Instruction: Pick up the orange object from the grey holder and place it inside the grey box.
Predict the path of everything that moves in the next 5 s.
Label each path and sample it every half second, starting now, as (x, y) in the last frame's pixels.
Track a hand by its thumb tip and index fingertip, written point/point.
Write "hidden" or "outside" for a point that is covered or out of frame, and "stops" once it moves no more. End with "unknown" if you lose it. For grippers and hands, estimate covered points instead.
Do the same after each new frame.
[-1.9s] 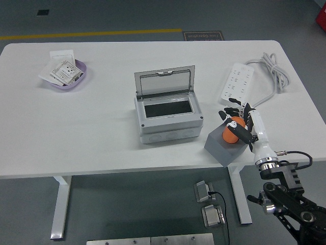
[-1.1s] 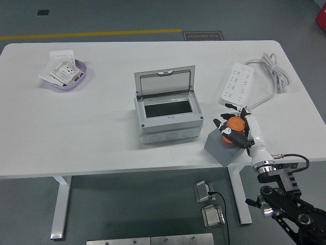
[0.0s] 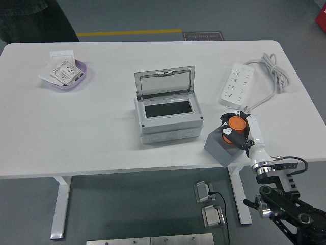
orange cylinder: (234, 130) (233, 124) (228, 108) (206, 89) (179, 91) (171, 105) (168, 102) (171, 99) (170, 97) (169, 99) (168, 110)
five-fingered robot hand: (224, 124)/(221, 118) (223, 115)/(220, 110) (215, 101)/(213, 95) (189, 86)/(186, 78) (162, 93)/(157, 85) (155, 110)/(150, 102) (152, 108)/(146, 100) (155, 104)/(150, 98) (154, 103)/(149, 95) (149, 103)/(145, 93) (142, 110)/(143, 93)

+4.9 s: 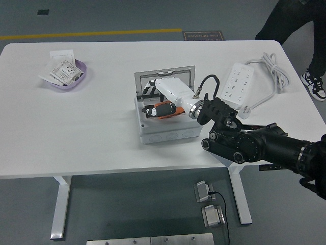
orange cylinder: (169, 110) (161, 110) stops
transparent lid of the grey box: (165, 82) (165, 82) (165, 82) (165, 82) (165, 82) (165, 86) (167, 95) (169, 103) (170, 106) stops
five-fingered robot hand: (142, 110)/(143, 93) (140, 111)/(144, 90) (145, 88)/(151, 64) (147, 70)/(156, 50) (151, 77)/(160, 59) (153, 91)/(161, 71) (153, 106)/(159, 85) (158, 109)/(164, 87) (181, 90)/(190, 71) (225, 65)/(234, 52) (276, 57)/(269, 56)
human hand on the left: outside outside (166, 42)/(157, 51) (157, 65)/(155, 79) (155, 73)/(155, 89) (155, 73)/(155, 89) (155, 72)/(155, 89) (145, 48)/(145, 61) outside outside outside
human hand on the right: outside (228, 8)/(224, 13) (181, 53)/(181, 63) (167, 69)/(173, 86) (167, 70)/(174, 89) (166, 69)/(174, 87) (165, 67)/(173, 85) (165, 70)/(172, 86) outside outside outside

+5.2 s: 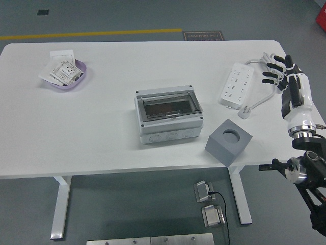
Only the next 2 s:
five-fingered robot hand: (288, 56)/(274, 57) (294, 57)/(277, 59) (296, 57)/(279, 59) (295, 56)/(277, 59) (289, 56)/(271, 59)

